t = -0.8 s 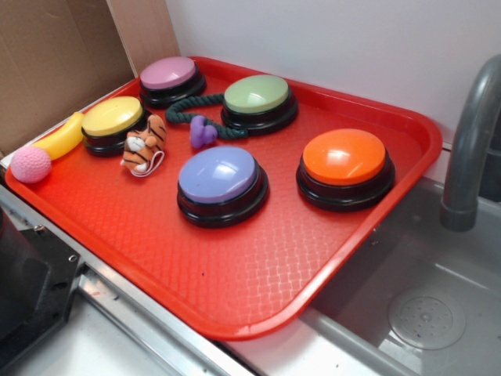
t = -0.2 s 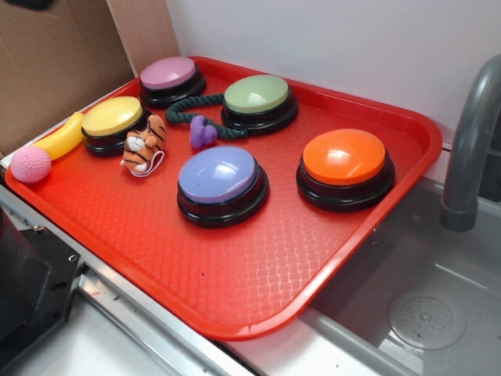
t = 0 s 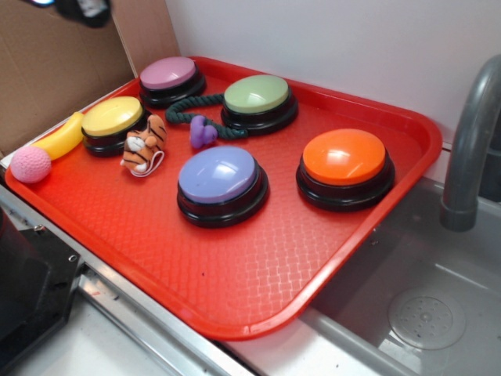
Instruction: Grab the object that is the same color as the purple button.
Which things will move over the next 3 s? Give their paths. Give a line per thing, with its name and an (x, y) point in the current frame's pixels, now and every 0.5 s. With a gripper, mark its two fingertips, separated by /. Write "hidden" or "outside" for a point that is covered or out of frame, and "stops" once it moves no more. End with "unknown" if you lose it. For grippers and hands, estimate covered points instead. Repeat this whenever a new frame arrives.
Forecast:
purple rubber duck: (203, 132) (203, 132) (203, 132) (200, 131) (182, 120) (140, 93) (99, 67)
robot's right gripper: (55, 3)/(97, 18) (166, 69)/(207, 84) (177, 102)/(219, 118) (176, 121)/(218, 139) (186, 132)/(214, 143) (156, 93)/(182, 105) (96, 61)/(118, 72)

